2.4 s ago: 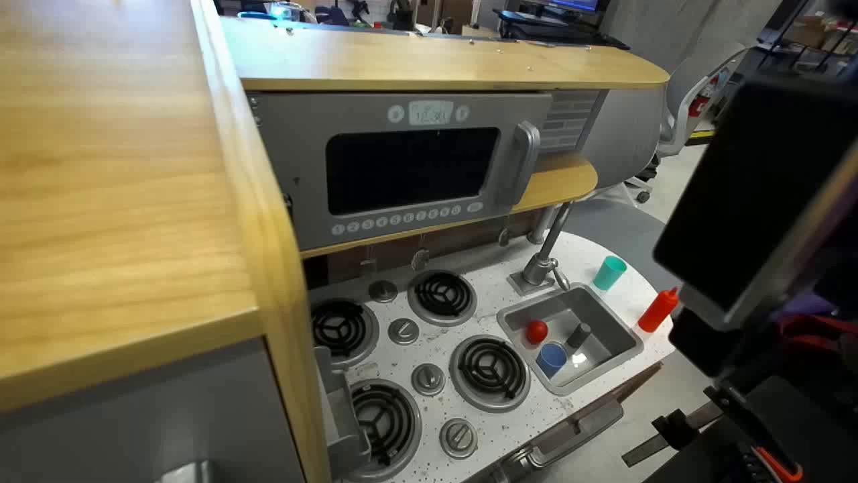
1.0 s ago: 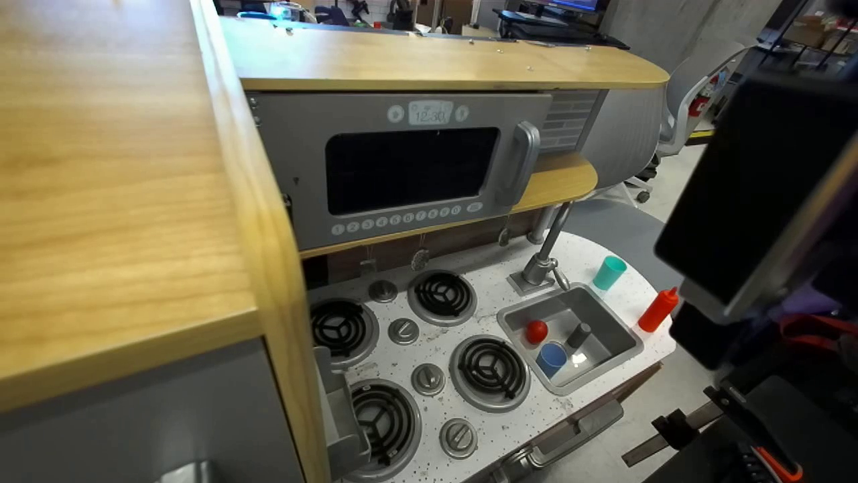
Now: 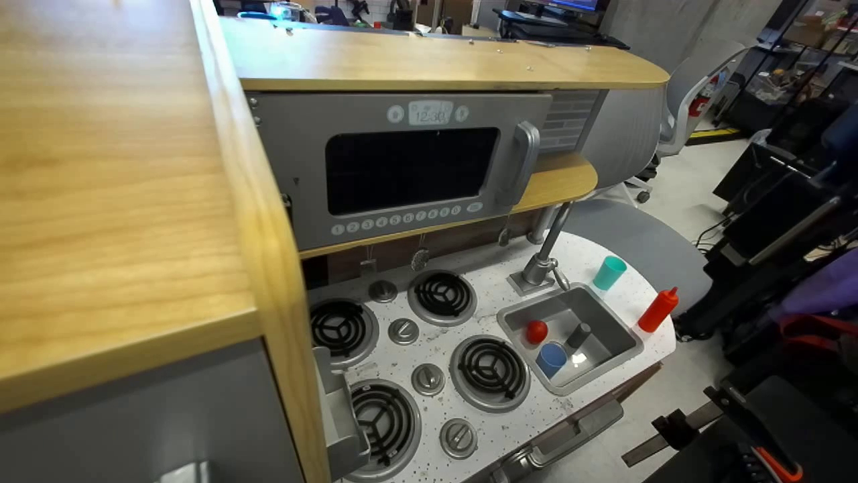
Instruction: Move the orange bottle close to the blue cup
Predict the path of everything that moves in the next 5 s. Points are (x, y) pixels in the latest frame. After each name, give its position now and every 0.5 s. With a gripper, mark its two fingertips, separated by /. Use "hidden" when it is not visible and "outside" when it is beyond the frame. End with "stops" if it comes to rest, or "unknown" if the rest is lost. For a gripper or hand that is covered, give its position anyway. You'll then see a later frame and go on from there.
gripper: (772, 258)/(717, 272) (746, 300)/(708, 324) (717, 312)/(688, 336) (717, 313)/(693, 334) (734, 310)/(706, 325) (734, 298)/(704, 311) (730, 309)/(696, 319) (717, 291)/(680, 299) (696, 282)/(659, 288) (678, 292)/(643, 295) (677, 294)/(643, 298)

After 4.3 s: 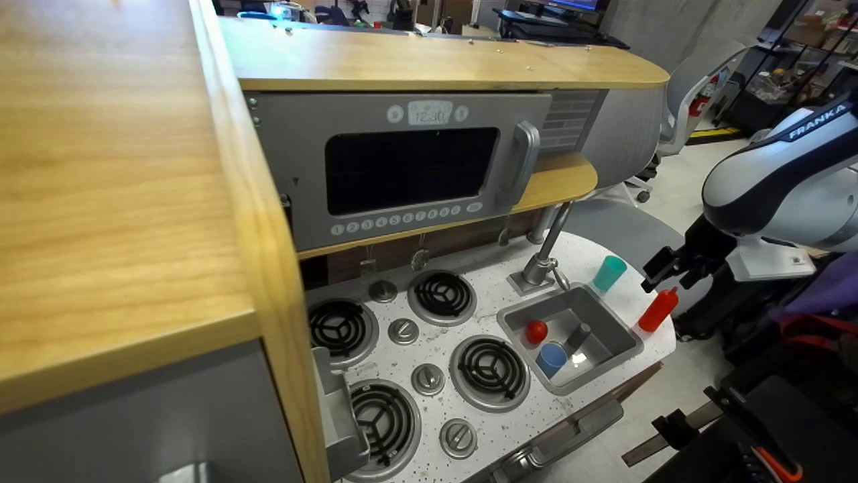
orange squeeze bottle: (657, 310) (657, 310) (657, 310) (657, 310) (657, 310) (659, 304) (665, 291) (665, 275) (648, 274) (632, 274) (627, 273)
gripper: (683, 285)/(648, 289) (676, 293)/(641, 297) (677, 302)/(643, 307) (678, 304)/(645, 312) (680, 300)/(651, 308) (670, 303)/(656, 307) (676, 288)/(662, 291) (678, 270)/(664, 273) (659, 273)/(645, 275) (643, 270)/(627, 270) (668, 239)/(634, 235)

